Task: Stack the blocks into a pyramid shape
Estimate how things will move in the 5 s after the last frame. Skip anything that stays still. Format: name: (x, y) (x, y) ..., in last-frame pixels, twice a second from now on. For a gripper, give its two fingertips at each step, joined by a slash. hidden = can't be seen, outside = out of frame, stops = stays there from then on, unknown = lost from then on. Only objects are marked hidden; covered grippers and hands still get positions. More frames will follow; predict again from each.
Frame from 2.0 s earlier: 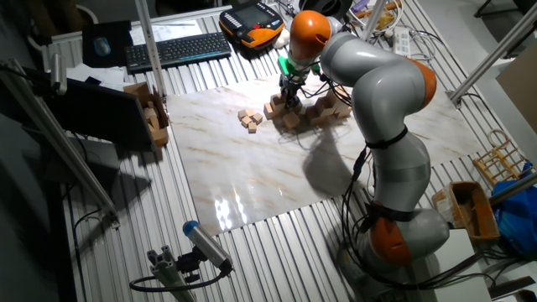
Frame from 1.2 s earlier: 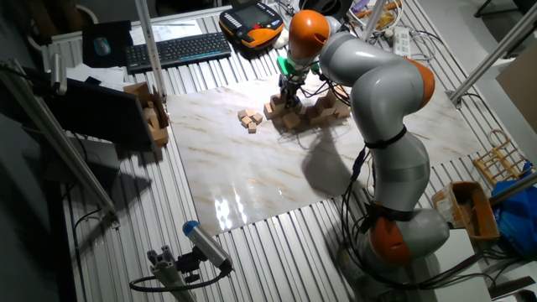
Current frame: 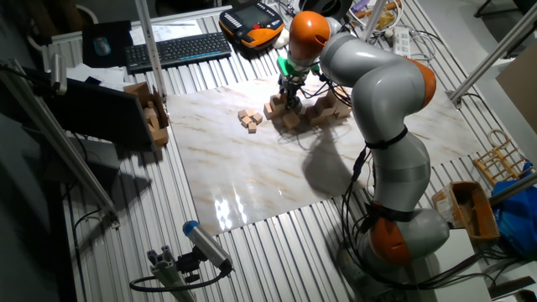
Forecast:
gripper: (281, 96)/(286, 109) (281, 95)/(287, 108) (280, 90)/(288, 107) (281, 88)/(289, 105) (281, 87)/(288, 101) (282, 91)/(286, 99) (286, 92)/(287, 93) (287, 92)/(287, 92) (287, 92)/(287, 92) (287, 92)/(287, 92) (281, 93)/(281, 93)

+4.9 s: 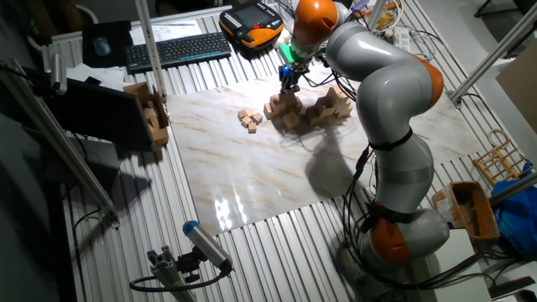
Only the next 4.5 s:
gripper: (282, 93)/(282, 93) (276, 96)/(276, 96) (269, 98)/(269, 98) (267, 101)/(267, 101) stops

